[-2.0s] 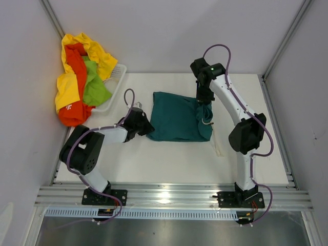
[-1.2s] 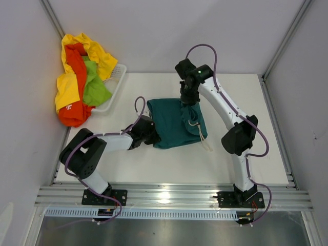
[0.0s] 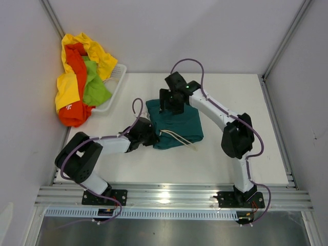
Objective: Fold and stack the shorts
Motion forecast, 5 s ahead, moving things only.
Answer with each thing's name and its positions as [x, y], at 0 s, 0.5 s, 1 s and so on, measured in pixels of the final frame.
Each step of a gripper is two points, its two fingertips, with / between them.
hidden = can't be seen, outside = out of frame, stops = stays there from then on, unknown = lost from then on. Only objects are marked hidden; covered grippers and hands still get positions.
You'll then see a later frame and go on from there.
teal shorts: [175, 124] [174, 124] [174, 128] [174, 131] [174, 131] [181, 132] [199, 139] [207, 143] [208, 143] [213, 140] [239, 145]
robot's left gripper: [158, 140]/[159, 140] [143, 135]/[155, 131] [151, 126]/[162, 122] [146, 125]/[158, 122] [140, 128]/[152, 125] [138, 129]/[151, 127] [143, 132]/[155, 130] [143, 132]/[156, 131] [130, 128]/[144, 125] stops
robot's right gripper: [160, 113]/[172, 114] [175, 120]/[176, 120] [164, 140]/[164, 140] [170, 118]/[178, 119] [189, 110]/[199, 112] [193, 118]/[193, 118] [218, 131]/[231, 141] [194, 140]/[212, 141] [173, 147]/[188, 140] [182, 136]/[194, 132] [212, 141]/[220, 141]

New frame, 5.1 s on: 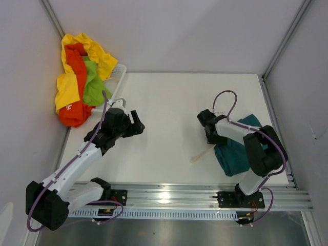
teal shorts: [244, 146] [255, 150] [257, 148] stops
orange shorts: [76, 90] [76, 90] [76, 90] [76, 90] [76, 90] [76, 90] [76, 90] [76, 90] [83, 92] [86, 91] [86, 91]
robot's left gripper: [130, 129]/[143, 126] [131, 129]/[145, 127] [131, 130]/[144, 127] [126, 128]/[142, 124] [86, 87]/[101, 75] [65, 92]/[75, 78] [65, 95]/[73, 85] [70, 92]/[70, 92] [65, 45]/[65, 45] [38, 32]/[39, 31] [86, 83]/[99, 78]
robot's right gripper: [216, 143]/[224, 143] [230, 143]/[236, 145] [230, 135]/[241, 138] [204, 113]/[222, 116] [198, 124]/[214, 124] [188, 128]/[203, 126] [187, 130]/[201, 128] [187, 129]/[202, 128] [187, 130]/[202, 128] [186, 133]/[201, 131] [186, 134]/[200, 132]

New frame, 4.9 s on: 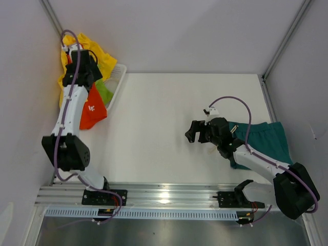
orange shorts: [86, 91] [86, 90] [85, 91] [84, 91] [84, 91] [84, 91] [86, 89] [97, 69] [111, 95] [140, 72] [165, 68]
robot's left gripper: [82, 80]/[95, 74] [90, 82]/[103, 78] [87, 91]/[89, 90] [86, 82]/[86, 82] [89, 81]/[91, 81] [89, 89]/[102, 85] [89, 88]/[89, 88] [96, 54]/[96, 54] [25, 15]/[25, 15] [144, 58]/[144, 58] [150, 62]/[150, 62]
robot's right gripper: [186, 134]/[200, 132] [185, 135]/[200, 133] [185, 135]/[200, 133] [185, 135]/[200, 133] [185, 135]/[200, 133] [185, 135]/[200, 133] [185, 135]/[199, 133] [185, 135]/[199, 133] [187, 131]/[202, 128] [196, 126]/[210, 123] [191, 131]/[204, 126]

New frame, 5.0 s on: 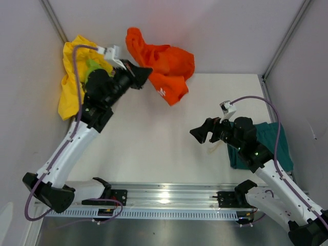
orange shorts: [164, 66] [171, 87] [177, 104] [177, 104] [177, 104] [177, 105] [177, 106] [177, 106] [177, 107] [177, 107] [177, 109]
robot's left gripper: [152, 68]/[152, 68] [170, 127]/[170, 127] [171, 127]/[171, 127] [171, 128]/[171, 128] [171, 127]/[171, 127] [170, 132]/[170, 132] [169, 137]/[169, 137] [170, 138]/[170, 138] [170, 139]/[170, 139] [170, 139]/[170, 139] [168, 138]/[173, 139]
robot's right gripper: [191, 131]/[204, 126] [189, 147]/[201, 144] [184, 155]/[195, 152] [179, 147]/[188, 147] [179, 144]/[186, 145] [187, 143]/[187, 143] [185, 171]/[195, 166] [181, 165]/[192, 155] [178, 159]/[186, 150] [182, 157]/[187, 152] [184, 157]/[184, 157]

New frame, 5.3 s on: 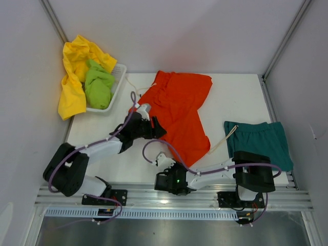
orange shorts: [177, 111] [175, 120] [175, 124] [176, 125] [170, 129] [151, 135] [144, 141] [154, 113] [168, 59] [167, 58] [151, 74]
robot's left gripper: [157, 132]/[166, 132] [122, 124]/[132, 118] [123, 127]/[131, 120] [129, 120]/[134, 115] [134, 117]/[134, 117] [113, 108]/[113, 108] [91, 107]/[91, 107] [95, 69]/[95, 69] [124, 8]/[124, 8] [123, 40]/[123, 40] [62, 24]/[62, 24]
robot's right gripper: [183, 164]/[183, 164] [184, 176]/[184, 176] [186, 182]/[186, 182] [185, 184]/[185, 184] [182, 186]/[182, 186] [175, 196]/[175, 196] [170, 188]/[170, 188] [204, 96]/[204, 96] [233, 27]/[233, 27] [223, 62]/[223, 62] [249, 50]/[249, 50]

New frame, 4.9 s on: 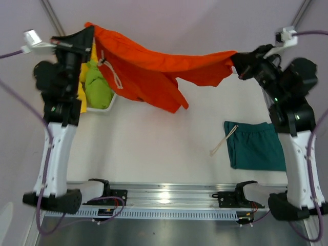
orange shorts: [154, 69] [144, 92] [160, 72] [153, 79] [137, 129] [149, 149] [153, 151] [162, 118] [165, 115] stops
robot's left gripper: [91, 26]/[91, 26] [60, 11]/[60, 11] [99, 27]/[99, 27] [60, 40]/[60, 40] [41, 66]/[41, 66] [111, 106]/[111, 106] [131, 98]/[131, 98] [137, 71]/[143, 64] [126, 63]/[137, 52] [116, 110]/[129, 100] [116, 127]/[130, 118]
robot's right gripper: [233, 53]/[233, 53] [248, 38]/[248, 38] [235, 46]/[235, 46] [244, 58]/[244, 58] [248, 81]/[248, 81] [219, 124]/[219, 124] [220, 119]/[220, 119] [222, 89]/[228, 94] [225, 86]/[237, 93] [184, 129]/[192, 127] [164, 152]/[173, 148]

